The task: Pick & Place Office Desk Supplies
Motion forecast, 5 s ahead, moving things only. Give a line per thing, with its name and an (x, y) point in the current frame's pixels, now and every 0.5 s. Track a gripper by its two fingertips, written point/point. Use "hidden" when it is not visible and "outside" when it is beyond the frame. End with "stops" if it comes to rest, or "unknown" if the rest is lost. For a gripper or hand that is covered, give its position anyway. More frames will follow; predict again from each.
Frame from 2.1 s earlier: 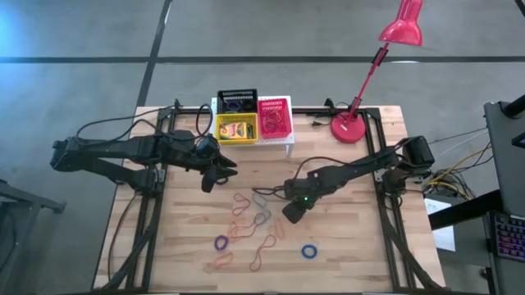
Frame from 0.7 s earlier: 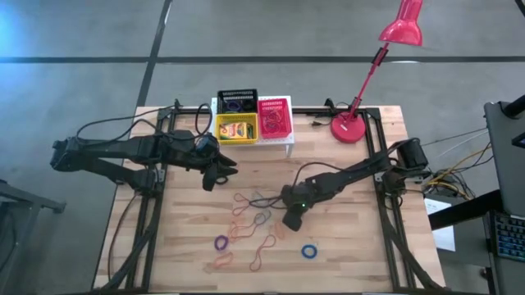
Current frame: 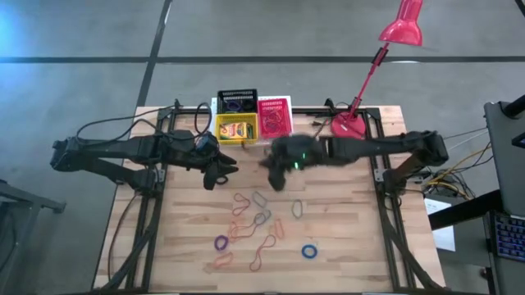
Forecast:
blue spiral hair tie: (309, 252) (309, 252) (309, 252) (309, 252) (309, 252) (309, 252) (307, 253) (305, 255) (304, 257) (300, 250) (282, 221)
robot's right gripper: (259, 164)/(259, 164) (271, 110)/(271, 110) (273, 111)/(273, 111) (272, 116)/(278, 112) (295, 198)/(299, 191) (318, 247)/(322, 242) (315, 255)/(313, 248) (311, 257)/(307, 249) (312, 251)/(307, 247) (310, 252)/(310, 252) (284, 202)/(284, 202)

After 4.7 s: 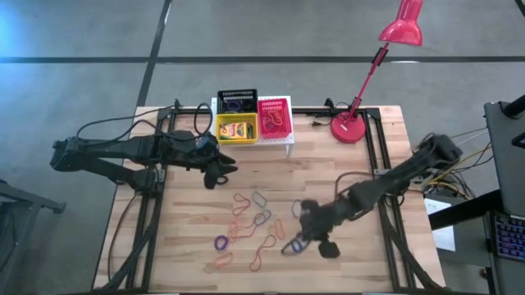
blue spiral hair tie: (298, 245) (272, 206) (253, 178) (253, 183) (238, 166) hidden hidden hidden hidden (231, 104) (231, 104)
robot's left gripper: (236, 163)/(237, 169) (253, 164)/(251, 173) (261, 170)/(258, 181) (257, 181)/(256, 182) (238, 163)/(239, 164) (232, 103)/(233, 104) (231, 101)/(233, 102) (224, 92)/(231, 94) (212, 95)/(217, 99) (215, 130)/(219, 135) (222, 155)/(224, 161)
robot's right gripper: (302, 242)/(302, 242) (272, 184)/(272, 184) (259, 177)/(259, 177) (263, 184)/(263, 184) (277, 201)/(278, 193) (287, 202)/(288, 197) (299, 192)/(299, 188) (298, 192)/(298, 189) (294, 189)/(295, 185) (299, 202)/(305, 199) (296, 205)/(302, 201)

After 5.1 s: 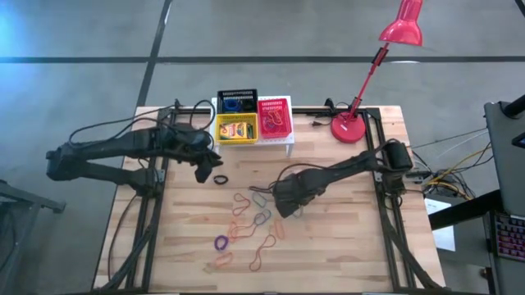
gray-blue rubber band: (297, 209) (295, 209) hidden hidden hidden hidden (270, 123) stops
robot's left gripper: (221, 158)/(223, 163) (219, 162)/(221, 168) (227, 157)/(228, 163) (247, 149)/(247, 156) (248, 152)/(248, 159) (243, 167)/(245, 173) (223, 178)/(228, 183) (217, 185)/(217, 193) (219, 180)/(221, 186) (220, 179)/(221, 184) (223, 187)/(224, 189)
robot's right gripper: (294, 205)/(300, 201) (291, 203)/(291, 203) (266, 185)/(266, 185) (257, 136)/(257, 136) (274, 108)/(274, 108) (275, 114)/(277, 111) (270, 104)/(275, 97) (290, 125)/(294, 117) (293, 123)/(299, 115) stops

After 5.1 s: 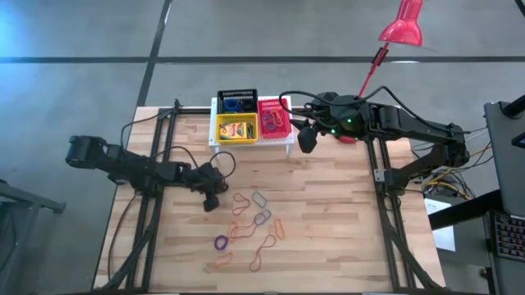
black spiral hair tie: (221, 186) (236, 200) (254, 156) hidden hidden (245, 105) stops
robot's left gripper: (224, 191)/(224, 192) (236, 205)/(236, 205) (254, 161)/(254, 162) (250, 101)/(250, 101) (248, 103)/(249, 103) (245, 100)/(249, 104) (237, 111)/(240, 116) (231, 183)/(232, 190) (222, 231)/(224, 237) (221, 229)/(222, 235) (223, 234)/(223, 241)
robot's right gripper: (290, 121)/(296, 113) (290, 122)/(296, 113) (294, 123)/(299, 113) (307, 116)/(313, 108) (303, 120)/(309, 112) (303, 120)/(309, 112) (291, 136)/(296, 128) (282, 150)/(285, 141) (282, 147)/(285, 137) (292, 149)/(294, 139) (292, 148)/(295, 137)

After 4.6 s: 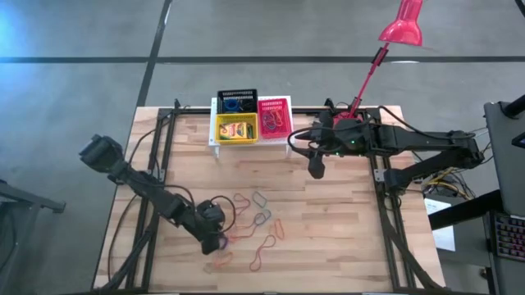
purple spiral hair tie: (221, 243) (218, 241) (215, 240) (227, 203) (231, 163) (234, 122) (235, 106) stops
robot's left gripper: (222, 230)/(223, 236) (223, 234)/(223, 241) (214, 234)/(214, 235) (226, 199)/(226, 199) (258, 121)/(258, 122) (228, 92)/(228, 92) (225, 103)/(227, 105) (222, 99)/(227, 104) (219, 129)/(223, 134) (219, 191)/(221, 196) (210, 206)/(212, 211)
robot's right gripper: (292, 149)/(295, 139) (292, 147)/(295, 136) (293, 144)/(296, 134) (291, 142)/(295, 133) (301, 145)/(306, 138) (301, 141)/(308, 136) (302, 140)/(308, 134) (302, 141)/(308, 135) (297, 162)/(301, 154) (280, 198)/(283, 192) (274, 218)/(281, 213)

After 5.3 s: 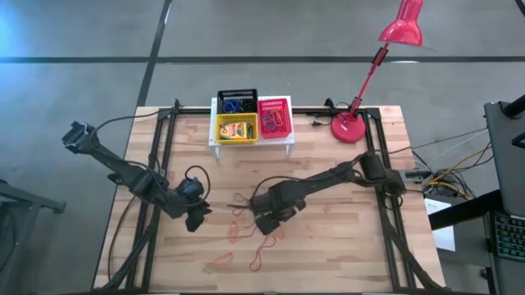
orange rubber band: (279, 229) hidden hidden hidden hidden hidden hidden (272, 120) stops
robot's left gripper: (210, 206)/(212, 212) (209, 207)/(211, 213) (210, 207)/(211, 213) (211, 206)/(213, 211) (212, 203)/(215, 208) (214, 201)/(217, 204) (214, 201)/(217, 205) (214, 200)/(216, 206) (209, 215)/(209, 221) (204, 222)/(205, 227) (204, 222)/(204, 228)
robot's right gripper: (276, 225)/(282, 220) (278, 226)/(279, 226) (272, 208)/(272, 208) (268, 144)/(268, 144) (273, 110)/(273, 110) (271, 115)/(272, 115) (269, 114)/(275, 110) (259, 161)/(263, 154) (272, 237)/(272, 229) (269, 253)/(262, 242) (263, 252)/(258, 245)

